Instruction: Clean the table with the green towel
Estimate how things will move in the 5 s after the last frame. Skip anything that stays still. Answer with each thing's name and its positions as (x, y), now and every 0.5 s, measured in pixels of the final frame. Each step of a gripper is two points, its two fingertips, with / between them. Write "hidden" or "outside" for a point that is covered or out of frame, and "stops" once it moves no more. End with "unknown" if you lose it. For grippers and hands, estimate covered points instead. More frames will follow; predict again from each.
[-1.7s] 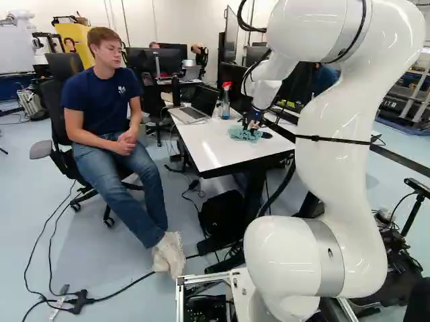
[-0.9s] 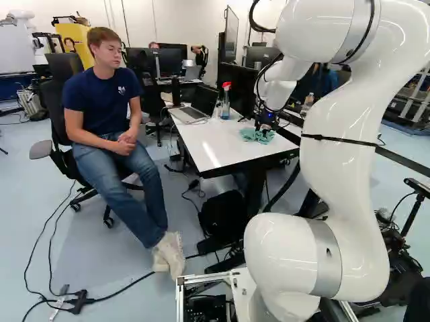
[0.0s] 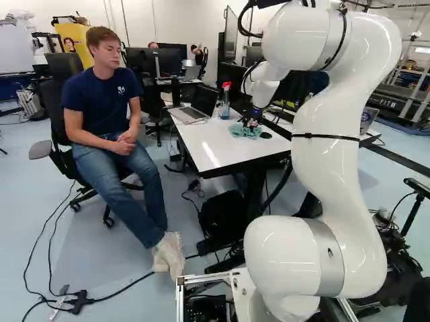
green towel: (245, 131) (245, 134) (251, 136) (254, 135) (248, 134) (246, 135) (251, 137) (257, 136) (256, 134) (248, 133) (244, 134)
robot's right gripper: (244, 130)/(247, 131) (243, 133)/(246, 134) (250, 136)/(254, 137) (253, 133)/(257, 134) (246, 131)/(250, 132) (243, 134)/(247, 135) (251, 137)/(254, 139) (259, 136)/(262, 138) (254, 132)/(257, 134) (245, 131)/(248, 132) (240, 134)/(243, 135)

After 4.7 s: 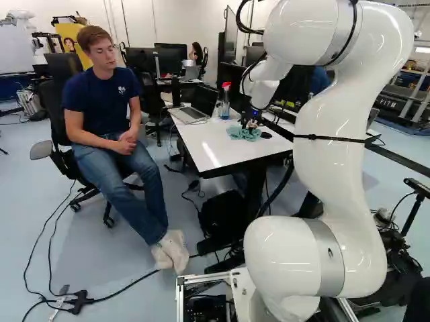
green towel: (244, 134) (243, 134) (243, 134) (242, 135) (240, 134) (239, 132) (237, 131) (237, 131) (237, 131) (234, 129) (230, 126)
robot's right gripper: (242, 132)/(246, 133) (239, 135)/(243, 136) (240, 131)/(243, 132) (241, 128)/(245, 130) (239, 128)/(243, 130) (235, 128)/(239, 131) (236, 125)/(240, 128) (236, 125)/(240, 128) (236, 125)/(240, 128) (233, 123)/(237, 126) (228, 121)/(232, 123)

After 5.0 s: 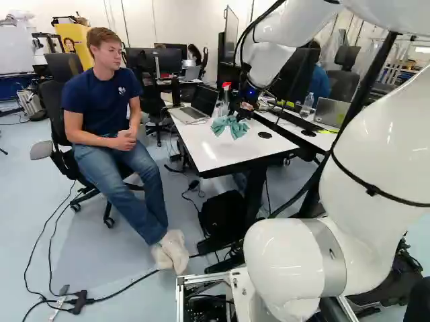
green towel: (230, 126) (221, 124) (214, 121) (205, 119) (200, 119) (201, 133) (202, 137) stops
robot's right gripper: (228, 121)/(232, 123) (220, 118)/(224, 120) (212, 116)/(215, 117) (203, 114)/(206, 115) (198, 113)/(202, 114) (192, 110)/(209, 115) (189, 107)/(213, 115) (189, 108)/(214, 116) (194, 110)/(219, 119) (201, 113)/(227, 121) (208, 115)/(235, 124)

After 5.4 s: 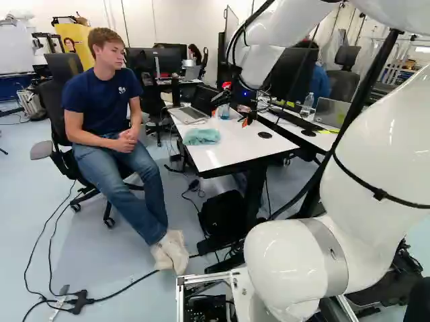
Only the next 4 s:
robot's right gripper: (214, 116)/(241, 127) (214, 117)/(241, 127) (216, 120)/(243, 129) (219, 125)/(246, 132) (222, 130)/(249, 136) (224, 136)/(251, 139) (224, 140)/(252, 142) (223, 144)/(251, 144) (222, 146)/(251, 145)

